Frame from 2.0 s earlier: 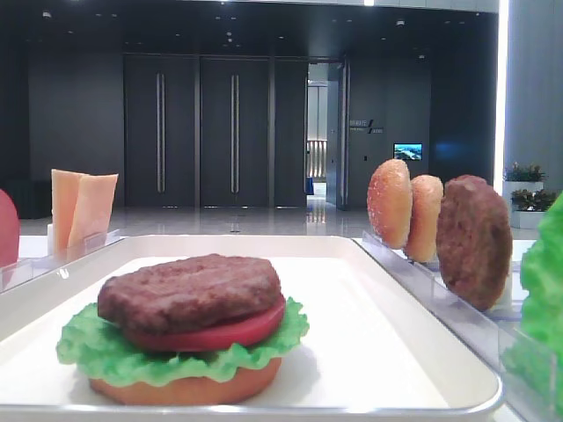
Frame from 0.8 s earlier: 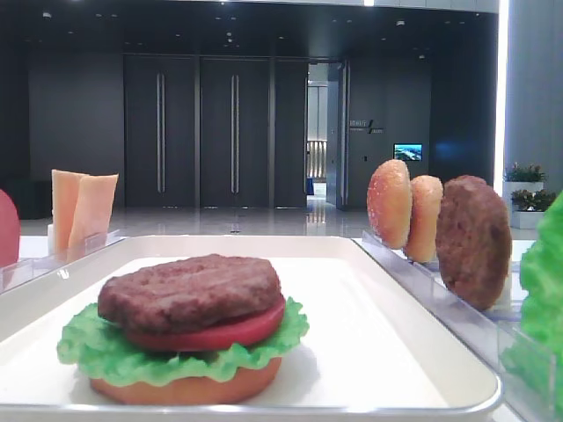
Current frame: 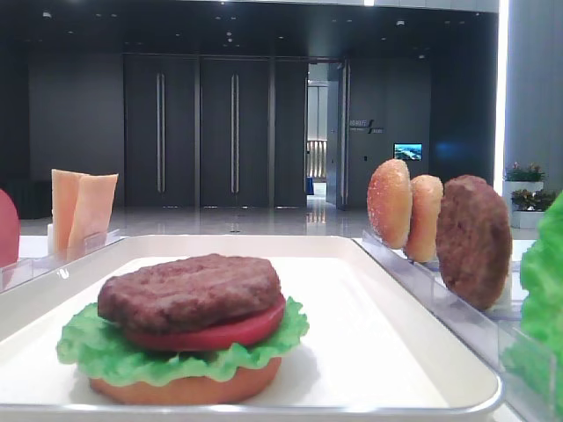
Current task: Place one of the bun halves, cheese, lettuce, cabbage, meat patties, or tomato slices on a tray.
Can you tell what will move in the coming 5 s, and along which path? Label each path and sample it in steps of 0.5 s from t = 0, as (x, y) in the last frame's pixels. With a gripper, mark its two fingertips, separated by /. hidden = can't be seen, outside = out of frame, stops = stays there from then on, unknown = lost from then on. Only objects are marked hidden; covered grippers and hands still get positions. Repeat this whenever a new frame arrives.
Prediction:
robot's left gripper: outside outside outside outside/(51, 95) (47, 123)/(99, 123) (95, 121)/(149, 121) (87, 149)/(143, 151) (91, 183)/(148, 184) (91, 187)/(148, 188) (90, 195)/(146, 196) (98, 200)/(146, 201)

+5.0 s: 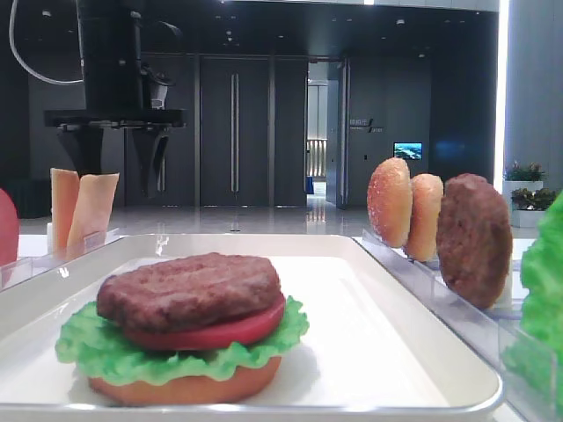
orange cheese slice: (91, 216) (92, 216) (93, 217) (97, 222) (97, 222) (96, 222) (98, 222) (99, 219) (92, 214) (89, 183) (108, 119)
robot's left gripper: (98, 200)/(146, 201) (99, 201)/(147, 201) (100, 201)/(148, 201) (101, 201)/(148, 201) (100, 214)/(146, 214) (108, 214)/(138, 214) (118, 213)/(128, 214) (121, 211)/(124, 211) (119, 196)/(122, 196) (97, 170)/(100, 170) (109, 99)/(112, 99)

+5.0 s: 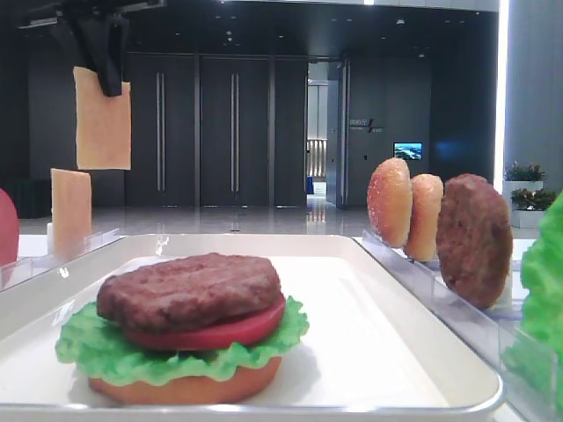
orange cheese slice: (103, 121) (173, 87) (226, 83) (238, 109) (229, 147) (219, 190) (208, 216) (198, 237) (189, 243) (183, 248) (176, 253)
robot's left gripper: (107, 103)/(111, 103) (164, 70)/(167, 68) (228, 32)/(231, 29) (238, 92)/(240, 87) (214, 105)/(216, 99) (215, 145)/(218, 139) (206, 165)/(209, 160) (192, 195)/(195, 190) (183, 208)/(186, 203) (174, 216)/(178, 212) (169, 221)/(174, 215)

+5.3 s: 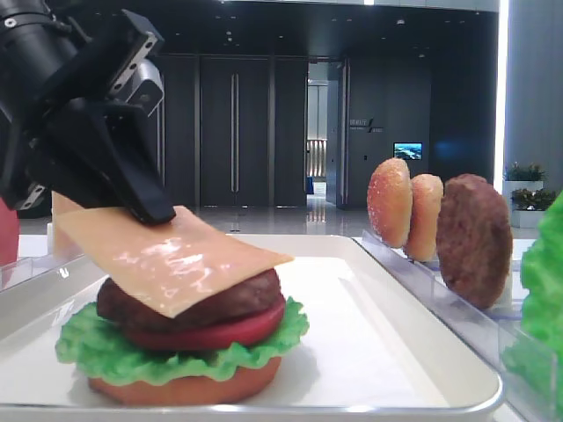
orange cheese slice: (172, 256) (174, 270) stops
robot's left gripper: (153, 235)/(163, 225) (132, 262)/(186, 206) (98, 227)/(162, 170) outside/(56, 125) outside/(31, 127) outside/(9, 76) outside outside outside stops

